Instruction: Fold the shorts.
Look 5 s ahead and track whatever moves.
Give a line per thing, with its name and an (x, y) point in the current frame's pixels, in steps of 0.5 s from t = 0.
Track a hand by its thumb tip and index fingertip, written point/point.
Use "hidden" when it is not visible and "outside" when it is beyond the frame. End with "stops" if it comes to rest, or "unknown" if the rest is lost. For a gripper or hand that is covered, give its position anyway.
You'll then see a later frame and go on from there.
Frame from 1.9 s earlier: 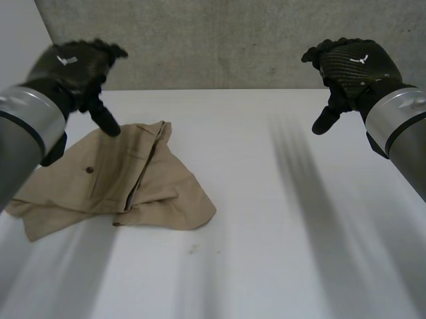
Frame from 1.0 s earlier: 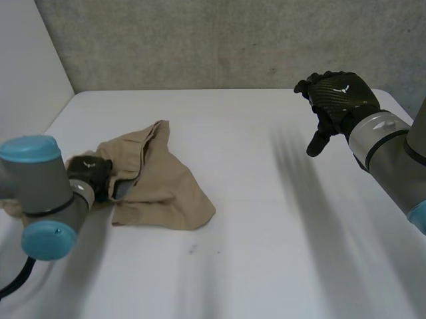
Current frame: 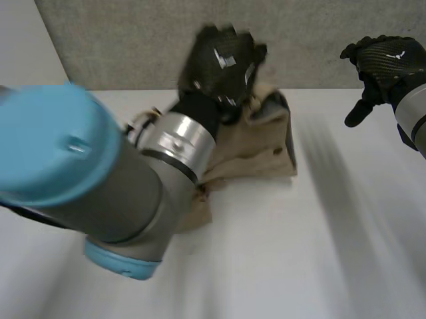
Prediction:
khaki shorts: (206, 154) (210, 123) (193, 186) (192, 188) (192, 187) (191, 186) (187, 180) (187, 188) stops
left robot hand: (243, 110)/(261, 61) outside (204, 73)/(220, 0) (179, 188)/(190, 116) (194, 263)/(202, 201) (195, 268)/(202, 223) (171, 238)/(175, 211) (120, 197)/(122, 181) (131, 216)/(137, 188) (160, 251)/(169, 204) (184, 279)/(196, 219)
right robot hand: (349, 124)/(342, 56) (357, 116)/(348, 45) (349, 126)/(341, 58) (307, 168)/(275, 118) (278, 173)/(253, 140) (265, 173)/(246, 149) (260, 168)/(248, 153) (257, 173)/(241, 149) (257, 172)/(240, 149) (257, 170)/(241, 151) (256, 167)/(241, 151)

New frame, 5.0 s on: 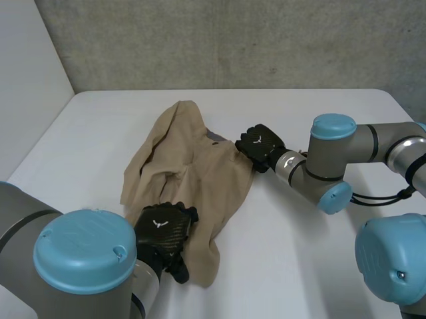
khaki shorts: (187, 190) (185, 186) (185, 173) (200, 197) (194, 149) (174, 151) (172, 153) (174, 154) (207, 204) (218, 213) (218, 216)
left robot hand: (184, 279)/(196, 219) (178, 266)/(190, 209) (136, 186)/(143, 150) (121, 186)/(131, 162) (119, 98)/(127, 76) (132, 106)/(140, 80) (125, 124)/(135, 93) (104, 141)/(115, 107) (112, 218)/(125, 190) (122, 213)/(136, 191) (123, 211)/(138, 189)
right robot hand: (256, 167)/(241, 151) (263, 150)/(251, 135) (308, 133)/(298, 121) (329, 174)/(314, 159) (333, 100)/(319, 75) (294, 151)/(281, 94) (260, 159)/(253, 115) (269, 144)/(260, 128) (327, 211)/(307, 191) (329, 211)/(313, 191) (319, 215)/(301, 196)

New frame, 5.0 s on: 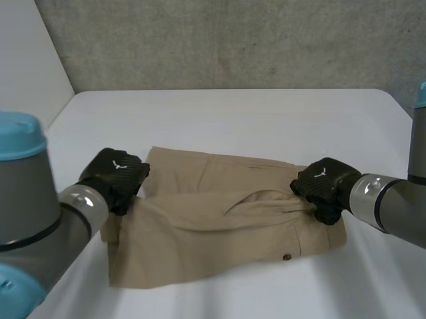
khaki shorts: (218, 216) (200, 33) (211, 118) (223, 204) (214, 232) (212, 236) (212, 236) (215, 229) (222, 210) (222, 205) (221, 205)
left robot hand: (123, 211)/(138, 189) outside outside (95, 287)/(116, 256) (119, 198)/(138, 145) (148, 191)/(168, 157) (134, 207)/(148, 189) (116, 231)/(138, 196) (135, 294)/(160, 239) (153, 318)/(172, 252) (154, 298)/(167, 250)
right robot hand: (319, 215)/(301, 196) outside outside (348, 239)/(323, 221) (339, 250)/(317, 231) (335, 254)/(314, 234) (334, 249)/(314, 230) (328, 232)/(309, 210) (308, 193)/(298, 173) (294, 182)/(285, 163) (294, 183)/(286, 163)

